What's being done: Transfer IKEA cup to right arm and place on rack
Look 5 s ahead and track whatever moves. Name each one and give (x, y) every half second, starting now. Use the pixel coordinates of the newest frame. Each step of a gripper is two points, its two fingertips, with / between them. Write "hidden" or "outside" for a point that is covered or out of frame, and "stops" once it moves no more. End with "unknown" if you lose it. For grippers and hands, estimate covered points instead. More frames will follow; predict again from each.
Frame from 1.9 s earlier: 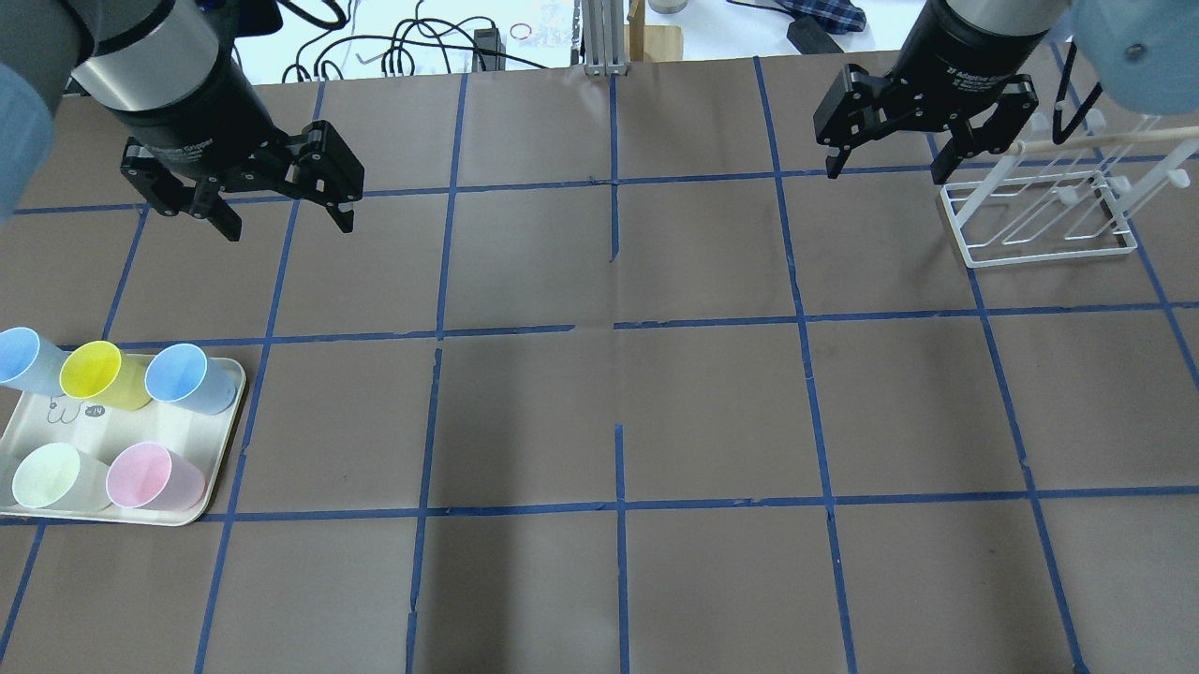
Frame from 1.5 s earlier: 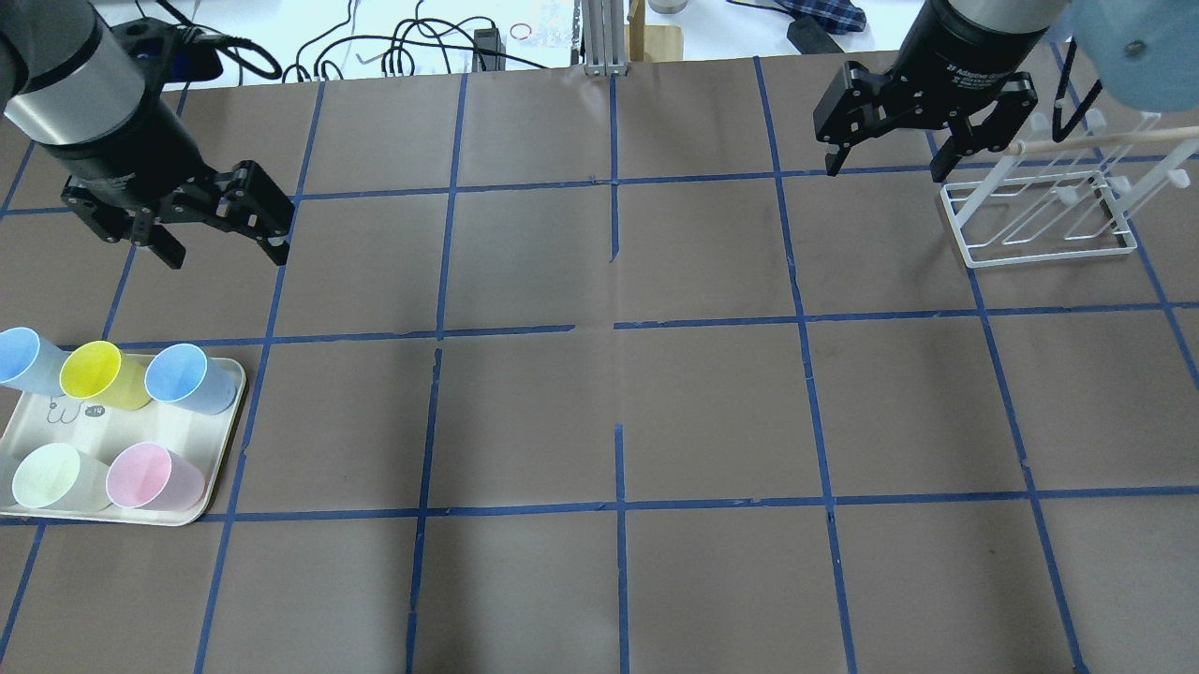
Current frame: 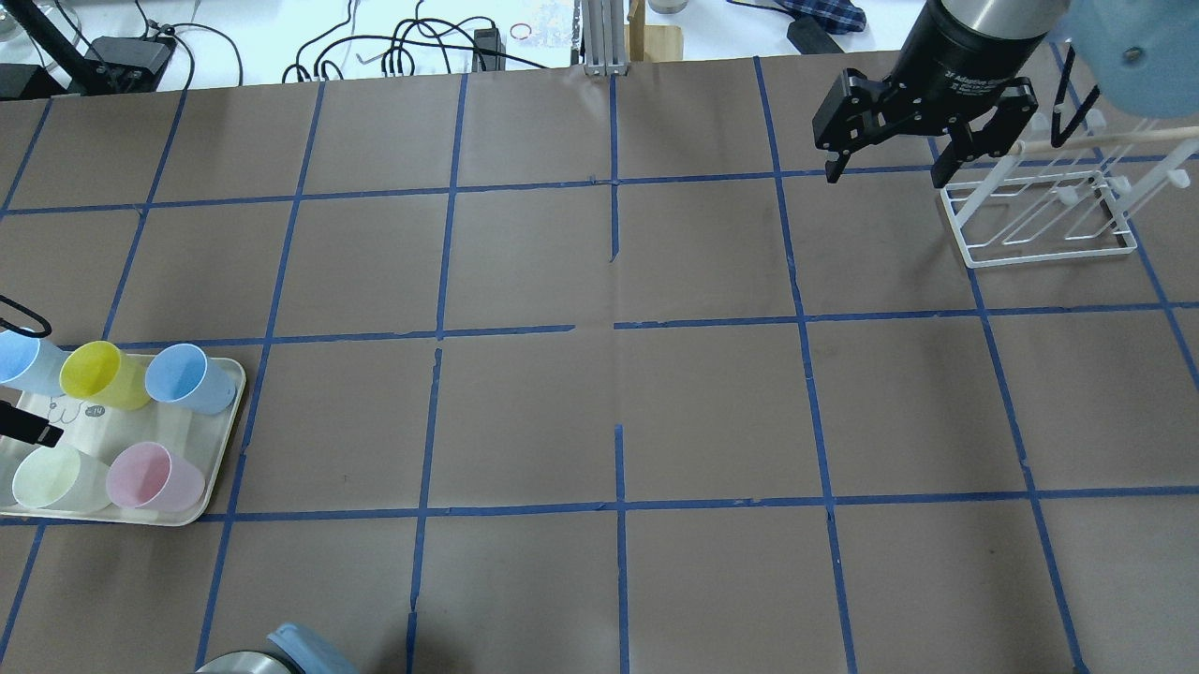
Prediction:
white plastic cup: (62, 479) (62, 479) (62, 479) (61, 479) (57, 475) (41, 465) (36, 437) (181, 369) (325, 301) (459, 248) (558, 231)
robot's left gripper: outside/(53, 439) outside/(55, 451) (5, 443)/(57, 462) (31, 457)/(65, 469) (49, 466)/(50, 466) (15, 458)/(16, 459) outside (105, 357)/(105, 357) (300, 298)/(299, 297) (458, 260)/(458, 259) (549, 247)/(549, 246)

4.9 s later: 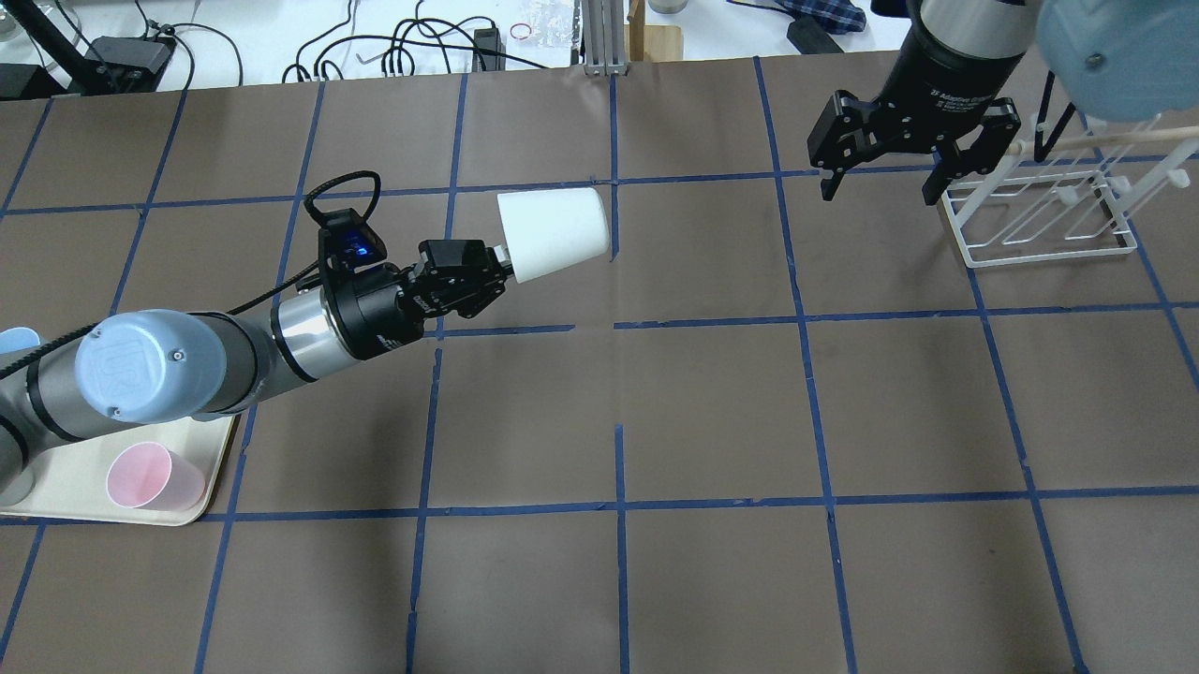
white plastic cup: (555, 232) (581, 232) (606, 256) (639, 263) (666, 263) (669, 251) stops
robot's left gripper: (543, 248)/(542, 247) (573, 251)/(573, 249) (597, 273)/(597, 272) (638, 298)/(638, 296) (655, 279)/(654, 278) (657, 269)/(657, 268) stops
robot's right gripper: (828, 195)/(922, 200) (825, 197)/(915, 209) (814, 127)/(871, 197) (765, 101)/(790, 198) (755, 160)/(784, 258) (748, 171)/(780, 278) (714, 164)/(743, 272) (695, 174)/(726, 280) (681, 187)/(711, 283) (678, 195)/(705, 281) (677, 202)/(701, 277)

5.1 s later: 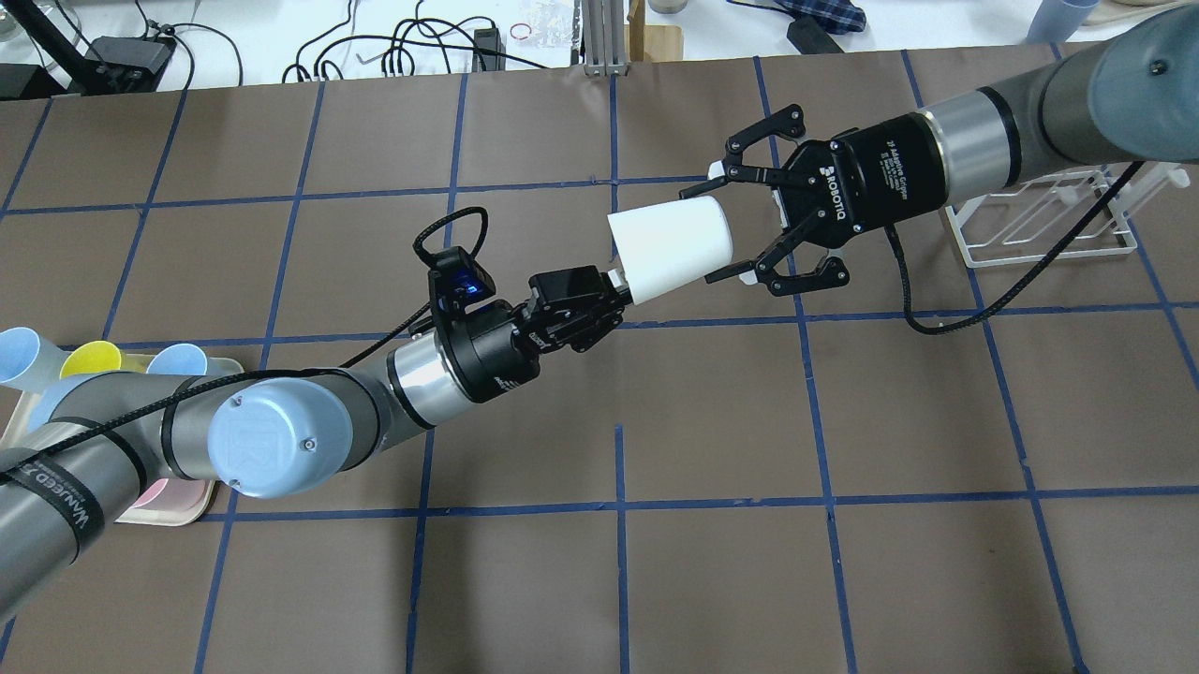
white plastic cup: (669, 247) (690, 213) (737, 187) (859, 188) (979, 181) (1038, 158) (1063, 172) (1074, 187) (1053, 206) (1043, 213) (1043, 213)
robot's left gripper: (661, 273)/(660, 268) (653, 288)/(638, 249) (636, 253)/(608, 188) (590, 244)/(571, 152) (568, 279)/(575, 193) (512, 290)/(549, 222) (405, 260)/(470, 213) (278, 257)/(366, 234) (213, 244)/(315, 240) (220, 217)/(320, 218) (222, 206)/(322, 207)
robot's right gripper: (678, 202)/(701, 276) (682, 192)/(706, 266) (741, 132)/(768, 206) (853, 154)/(898, 203) (962, 153)/(1022, 168) (1019, 138)/(1080, 137) (1052, 147)/(1113, 143) (1061, 168)/(1120, 164) (1056, 169)/(1127, 164) (1045, 157)/(1133, 152) (987, 172)/(1084, 176)

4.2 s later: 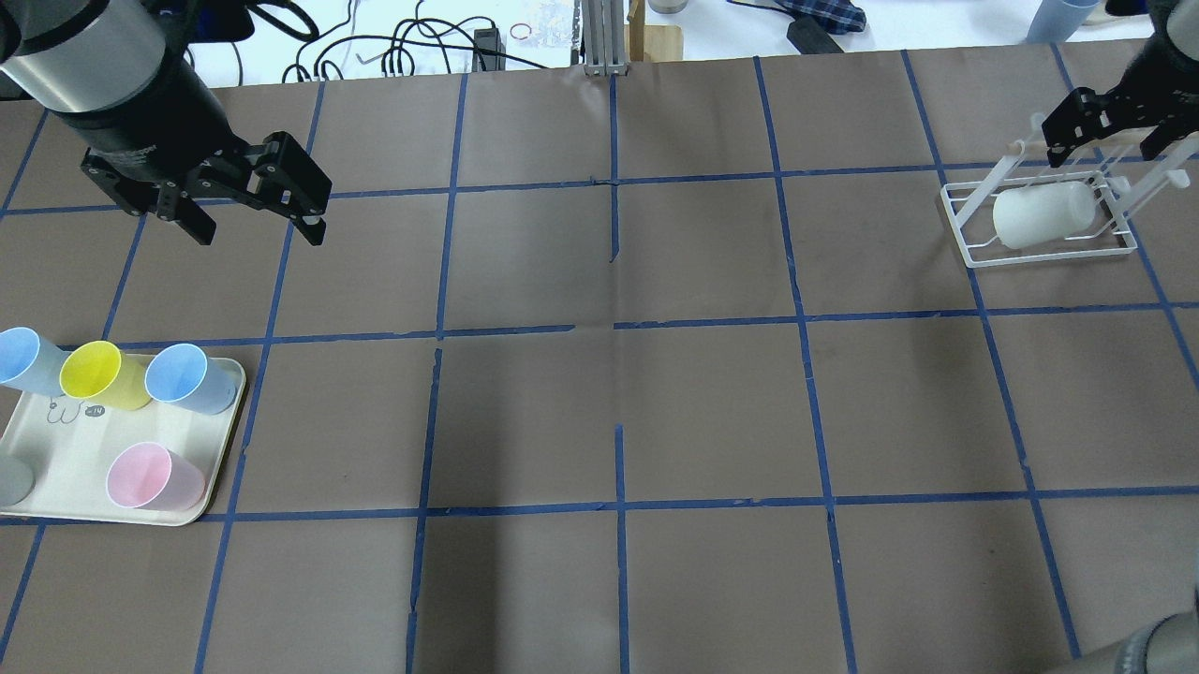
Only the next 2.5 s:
robot's left gripper: (216, 236)/(317, 236) (222, 207)/(322, 208) (222, 208)/(323, 208) (218, 220)/(319, 218) (219, 234)/(320, 232) (221, 236)/(322, 233)
robot's right gripper: (1052, 161)/(1138, 155) (1032, 160)/(1124, 157) (944, 189)/(1044, 196) (836, 225)/(942, 227) (815, 217)/(918, 216) (812, 218)/(914, 217)

